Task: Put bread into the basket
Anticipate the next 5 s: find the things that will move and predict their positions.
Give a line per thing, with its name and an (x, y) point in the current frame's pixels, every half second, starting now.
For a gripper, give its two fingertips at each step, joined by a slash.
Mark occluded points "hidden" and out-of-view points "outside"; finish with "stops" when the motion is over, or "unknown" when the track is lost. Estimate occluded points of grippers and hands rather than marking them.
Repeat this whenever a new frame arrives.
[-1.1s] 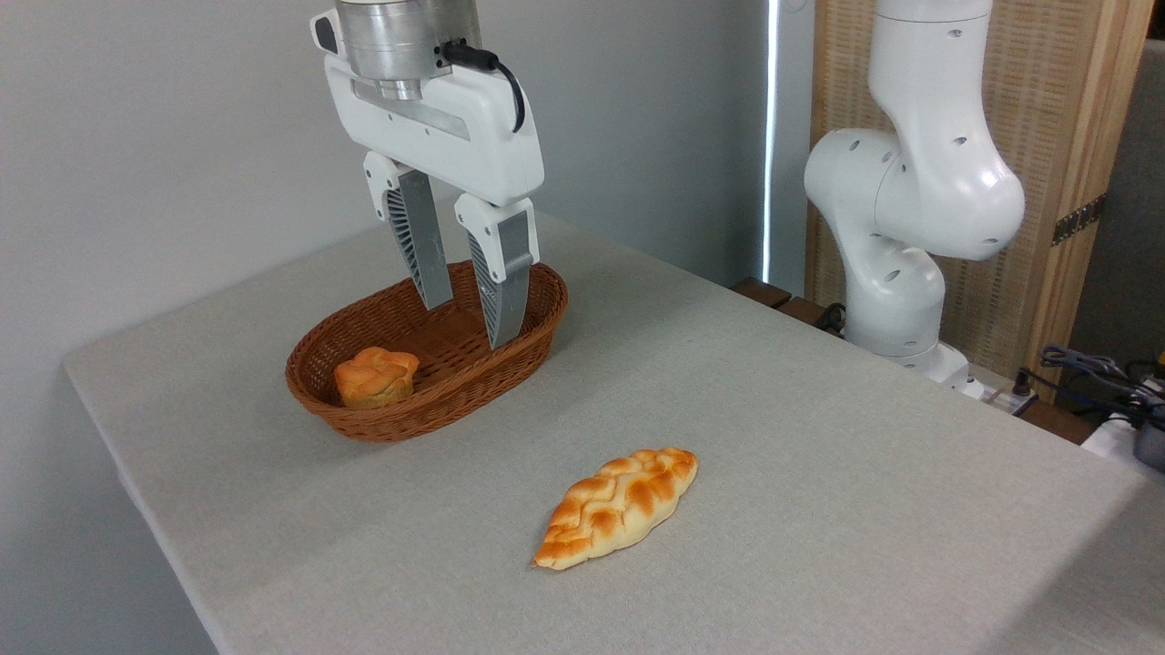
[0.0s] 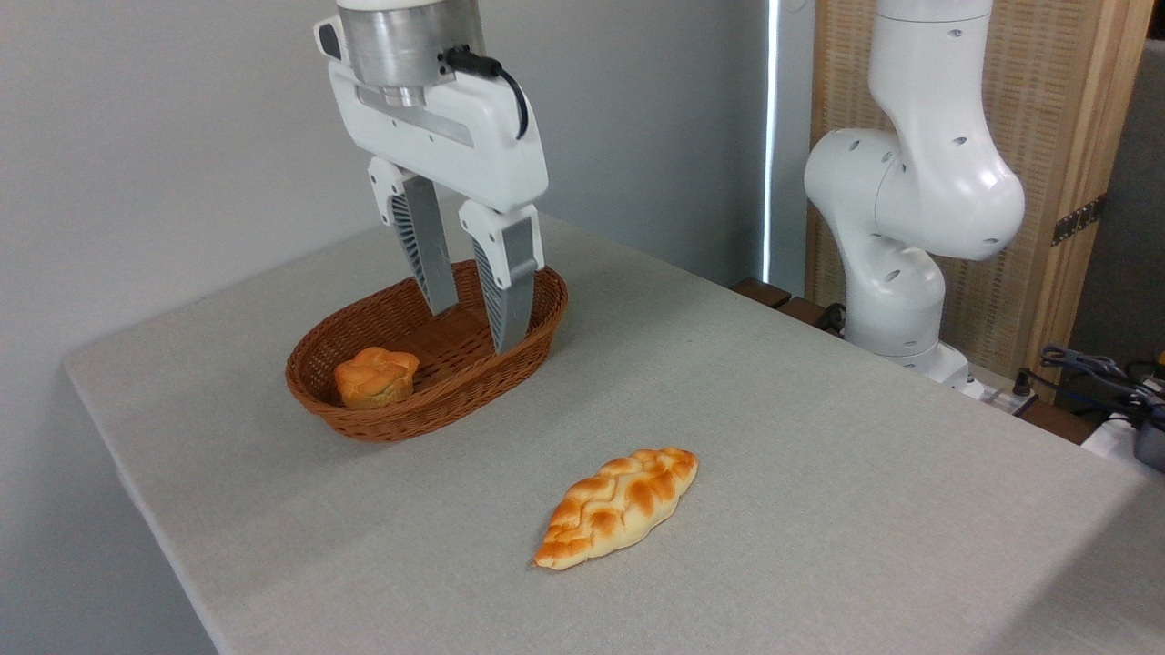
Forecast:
braided bread loaf: (617, 506) (617, 506) (617, 506) (616, 505) (612, 503) (609, 501) (574, 472) (510, 409) (462, 336) (449, 286) (450, 291)
robot gripper: (444, 309)/(508, 349) (532, 362)/(595, 406) (614, 405)/(679, 453) (619, 436)/(683, 486) (612, 458)/(671, 508) (604, 480)/(660, 530) (570, 458)/(615, 497) (510, 392)/(549, 425) (464, 323)/(496, 349) (450, 279)/(477, 301) (451, 279)/(482, 307)

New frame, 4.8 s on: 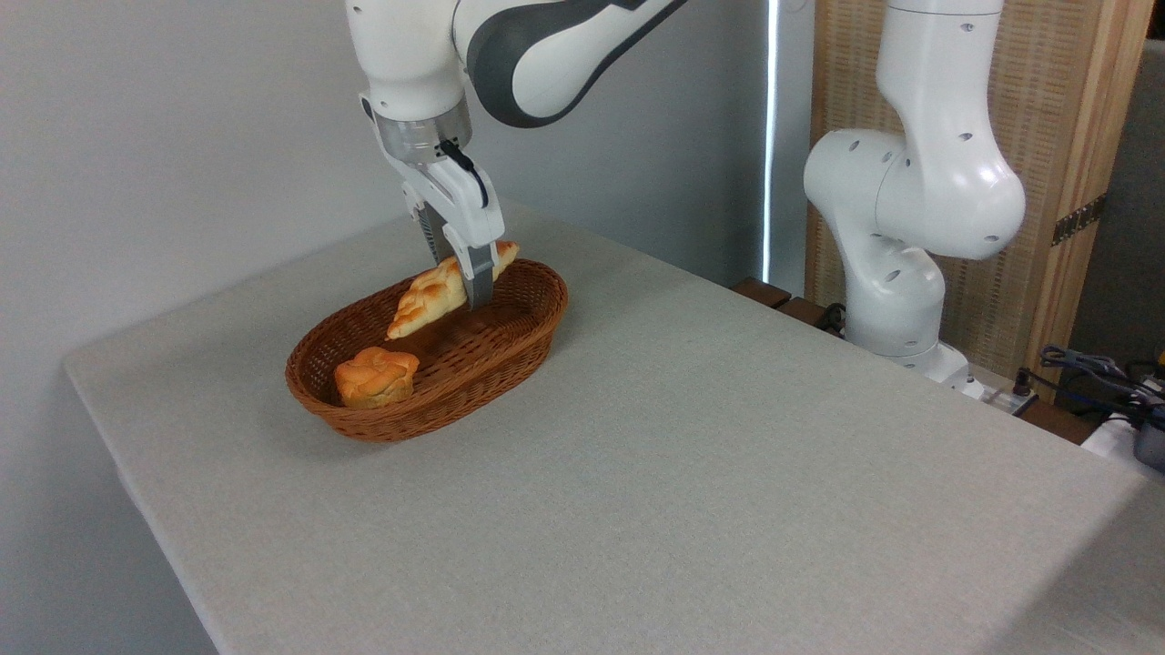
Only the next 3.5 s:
braided bread loaf: (450, 289) (450, 293) (449, 323) (439, 328) stops
robot gripper: (451, 280)/(481, 306) (450, 277)/(484, 309) (441, 263)/(481, 305) (420, 242)/(462, 285) (410, 253)/(457, 300) (401, 264)/(453, 315) (416, 273)/(471, 320) (432, 282)/(488, 325)

